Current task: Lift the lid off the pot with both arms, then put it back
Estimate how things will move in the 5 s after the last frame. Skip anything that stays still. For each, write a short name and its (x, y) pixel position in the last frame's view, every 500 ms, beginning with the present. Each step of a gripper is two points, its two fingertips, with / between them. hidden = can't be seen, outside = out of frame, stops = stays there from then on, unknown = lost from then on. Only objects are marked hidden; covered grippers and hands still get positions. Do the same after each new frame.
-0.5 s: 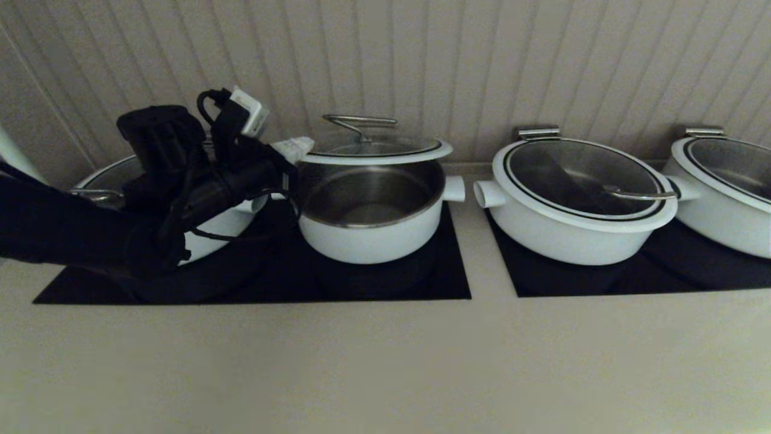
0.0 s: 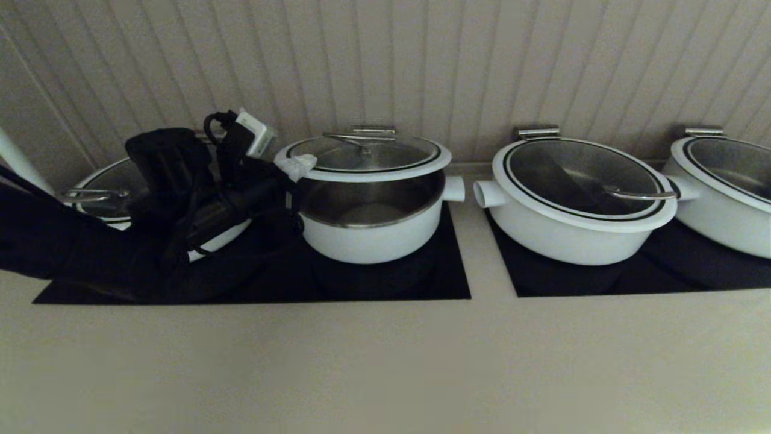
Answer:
glass pot lid with white rim: (364, 157) (365, 166) (366, 176) stops
robot's left gripper: (313, 156)/(315, 157) (315, 174)/(316, 175) (318, 194)/(319, 195) (321, 210)/(322, 211) (320, 210)/(321, 210) (288, 201)/(290, 202) (224, 225)/(226, 225) (142, 320)/(145, 321) (65, 427)/(69, 427) outside outside

